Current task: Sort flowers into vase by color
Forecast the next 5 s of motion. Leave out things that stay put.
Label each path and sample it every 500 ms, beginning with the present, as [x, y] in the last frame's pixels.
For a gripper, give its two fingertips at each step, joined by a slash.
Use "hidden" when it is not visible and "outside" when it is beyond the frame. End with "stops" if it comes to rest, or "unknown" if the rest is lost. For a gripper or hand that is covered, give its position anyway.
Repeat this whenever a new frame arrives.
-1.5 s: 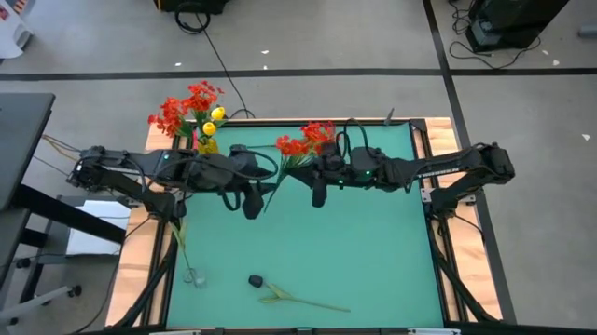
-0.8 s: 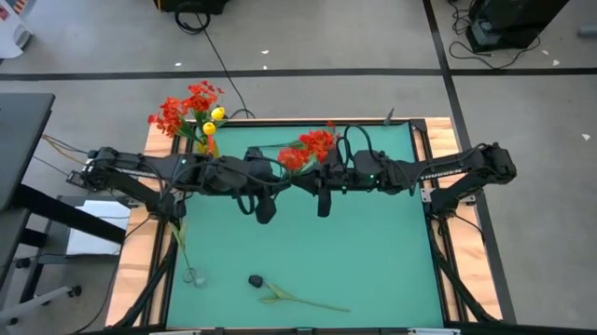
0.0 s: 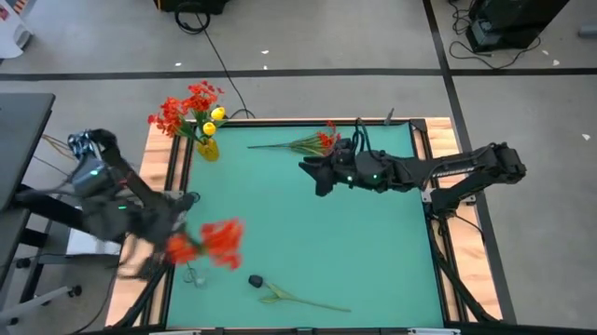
orange-red flower bunch: [203, 245] [185, 254] [166, 263] [177, 263] [163, 276] [167, 296] [167, 305] stops
robot's left gripper: [210, 249]/[210, 250] [168, 274]/[167, 274] [180, 275]/[179, 276] [188, 273]/[187, 274] [181, 281]/[177, 287] [178, 280]/[161, 296] [166, 255]/[149, 270] [173, 222]/[165, 233] [185, 193]/[181, 205] [206, 182]/[209, 192] [236, 172]/[243, 178]
robot's right gripper: [299, 165]/[304, 160] [301, 176]/[307, 174] [302, 181]/[307, 180] [302, 180]/[306, 179] [301, 181]/[305, 180] [299, 184]/[303, 183] [301, 187]/[305, 187] [311, 198]/[318, 198] [312, 177]/[318, 172] [320, 157]/[325, 144] [318, 165]/[320, 150]

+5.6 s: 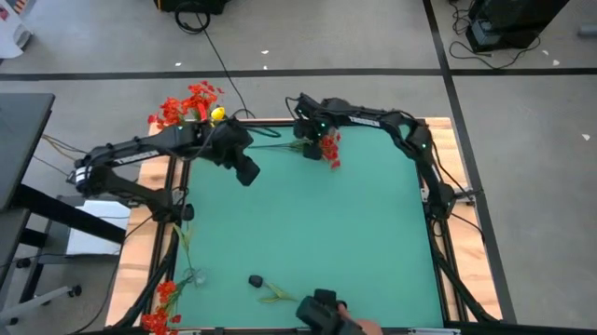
red flower bunch: [310, 145] [316, 150] [322, 156] [326, 162] [325, 170] [324, 178] [325, 176] [328, 147] [316, 101] [316, 110] [317, 129]
robot's left gripper: [248, 160]/[254, 167] [248, 152]/[254, 159] [254, 145]/[259, 153] [277, 140]/[278, 153] [290, 151]/[287, 168] [291, 164]/[290, 170] [286, 177]/[286, 177] [295, 163]/[295, 163] [291, 130]/[291, 130] [294, 148]/[294, 148] [293, 162]/[293, 162]
robot's right gripper: [305, 151]/[307, 138] [317, 154]/[318, 145] [331, 154]/[332, 153] [329, 163]/[329, 162] [324, 179]/[324, 179] [321, 186]/[321, 185] [319, 179]/[321, 176] [340, 112]/[343, 106] [347, 124]/[347, 114] [305, 145]/[303, 135] [293, 152]/[293, 150]

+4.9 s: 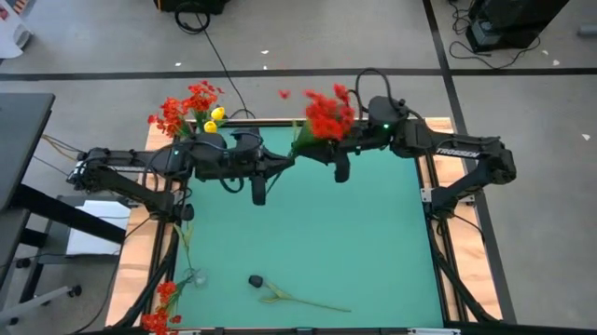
orange-red flower bunch: [167, 304] [167, 304] [167, 304] [167, 304] [167, 304] [167, 305] [165, 310] [163, 318] stops
red flower bunch: [319, 127] [310, 137] [301, 148] [262, 159] [183, 186] [144, 216] [150, 224] [148, 230] [118, 217] [69, 198] [70, 203]
black tulip: [186, 235] [186, 235] [186, 235] [186, 235] [186, 235] [186, 236] [186, 243] [183, 253] [175, 258] [163, 264] [155, 267]
clear glass vase: [195, 277] [195, 277] [195, 277] [195, 277] [195, 277] [195, 278] [193, 286] [190, 299] stops
robot's left gripper: [294, 160]/[294, 160] [297, 168]/[299, 174] [309, 175]/[311, 183] [285, 179]/[285, 180] [205, 205]/[205, 206] [176, 238]/[176, 238] [182, 254]/[181, 255] [181, 258]/[181, 258] [177, 232]/[176, 233] [111, 235]/[110, 235] [107, 245]/[106, 245]
robot's right gripper: [294, 152]/[293, 145] [299, 165]/[299, 164] [298, 176]/[298, 175] [303, 166]/[304, 153] [301, 164]/[306, 156] [293, 162]/[301, 158] [290, 175]/[297, 170] [291, 174]/[299, 170] [284, 183]/[292, 178] [274, 196]/[282, 191] [273, 195]/[281, 190]

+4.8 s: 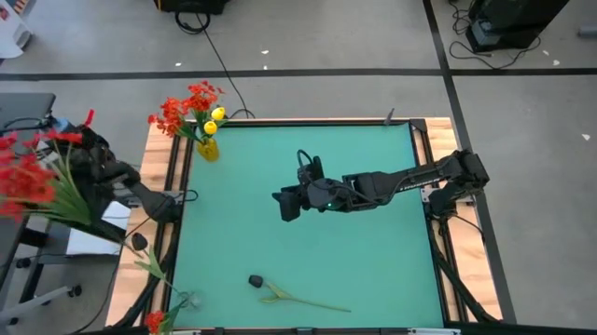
orange-red flower bunch: [163, 319] [163, 319] [163, 319] [163, 319] [163, 319] [163, 319] [163, 318] [163, 316] [154, 320] [146, 321] [144, 317]
red flower bunch: [39, 186] [116, 228] [208, 224] [209, 238] [202, 258] [188, 283] [190, 288] [193, 288] [187, 291] [176, 296] [161, 296]
black tulip: [156, 267] [155, 268] [155, 268] [155, 268] [155, 268] [155, 268] [155, 268] [155, 268] [166, 262] [177, 257] [171, 262]
robot's left gripper: [97, 229]/[96, 230] [158, 260]/[157, 261] [221, 246]/[221, 247] [209, 269]/[208, 269] [207, 282]/[206, 283] [200, 293]/[199, 293] [201, 299]/[200, 299] [206, 292]/[205, 293] [195, 300]/[194, 301] [188, 303]/[185, 305] [180, 301]/[172, 306]
robot's right gripper: [273, 196]/[281, 191] [273, 196]/[281, 191] [274, 202]/[282, 195] [268, 209]/[274, 201] [247, 220]/[250, 212] stops

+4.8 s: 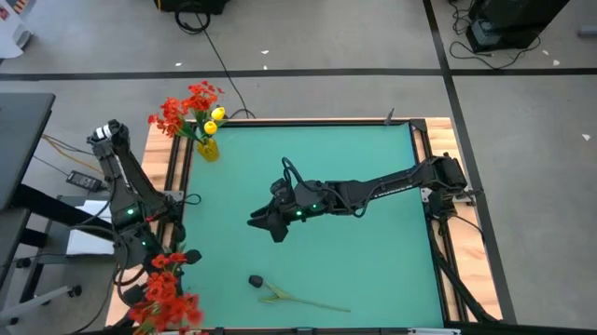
orange-red flower bunch: [147, 317] [139, 316] [131, 315] [149, 312] [160, 311] stops
red flower bunch: [169, 297] [149, 296] [129, 295] [151, 294] [165, 293] stops
black tulip: [287, 295] [287, 295] [287, 295] [287, 295] [287, 295] [287, 295] [287, 295] [287, 295] [282, 286] [270, 242] [255, 175]
black tulip: [176, 258] [163, 268] [149, 278] [145, 275] [142, 273] stops
robot's left gripper: [184, 304]/[180, 307] [169, 298]/[153, 307] [148, 291]/[131, 298] [158, 283]/[141, 291] [173, 241]/[160, 253] [177, 210]/[172, 222] [193, 187]/[194, 199] [200, 182]/[203, 193] [204, 186]/[209, 195] [208, 179]/[213, 187] [209, 170]/[215, 177]
robot's right gripper: [248, 223]/[251, 216] [248, 223]/[251, 217] [248, 223]/[251, 217] [248, 223]/[251, 217] [250, 225]/[254, 219] [271, 253]/[275, 244] [298, 289]/[298, 276] [298, 309]/[296, 297] [297, 296]/[296, 295] [283, 252]/[283, 252] [265, 185]/[265, 185]

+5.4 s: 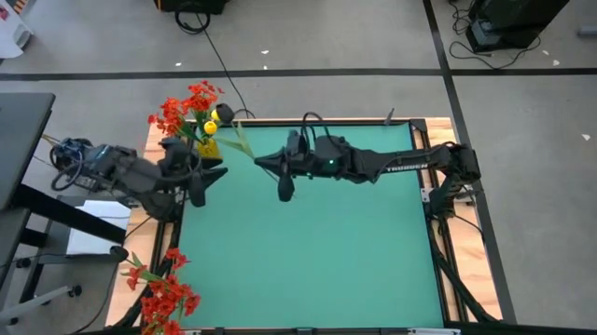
black tulip: [245, 146] [245, 138] [248, 133] [249, 126] [248, 131] [241, 144] [211, 182] [196, 214] [196, 247] [189, 255] [190, 257]
robot's left gripper: [222, 161]/[228, 169] [235, 142]/[241, 151] [247, 140]/[250, 151] [248, 144]/[250, 155] [250, 132]/[253, 143] [254, 147]/[254, 148] [223, 191]/[223, 191] [199, 224]/[199, 224] [194, 255]/[194, 255] [186, 260]/[186, 261] [188, 262]/[187, 262]
robot's right gripper: [256, 161]/[256, 161] [253, 158]/[253, 158] [253, 155]/[253, 154] [254, 145]/[254, 145] [254, 150]/[254, 150] [254, 155]/[254, 154] [271, 181]/[275, 177] [271, 189]/[275, 185] stops

